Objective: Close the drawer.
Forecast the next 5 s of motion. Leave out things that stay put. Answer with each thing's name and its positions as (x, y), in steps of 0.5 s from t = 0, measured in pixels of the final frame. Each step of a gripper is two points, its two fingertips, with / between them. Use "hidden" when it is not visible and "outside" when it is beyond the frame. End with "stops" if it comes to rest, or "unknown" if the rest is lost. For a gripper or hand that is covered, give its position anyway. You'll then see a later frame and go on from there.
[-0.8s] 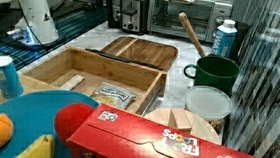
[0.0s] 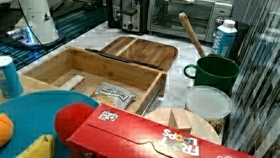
wooden drawer with black handle: (100, 82) (100, 82) (100, 82) (100, 82) (100, 82) (100, 82) (98, 84) (91, 90) (76, 104) (63, 116) (55, 124)
Deep River chip bag: (112, 98) (112, 98) (112, 98) (112, 98) (112, 98) (112, 98) (110, 100) (107, 103) hidden hidden hidden
small white and red box: (72, 85) (72, 85) (72, 85) (72, 85) (72, 85) (72, 85) (70, 87) (66, 90) hidden hidden hidden
black robot gripper: outside outside outside (145, 32)/(147, 31) (139, 42)/(141, 40) (133, 54)/(135, 52) (128, 62)/(129, 61) (124, 68)/(126, 66) (114, 80)/(116, 78) (103, 92)/(105, 90) (97, 99)/(99, 96)

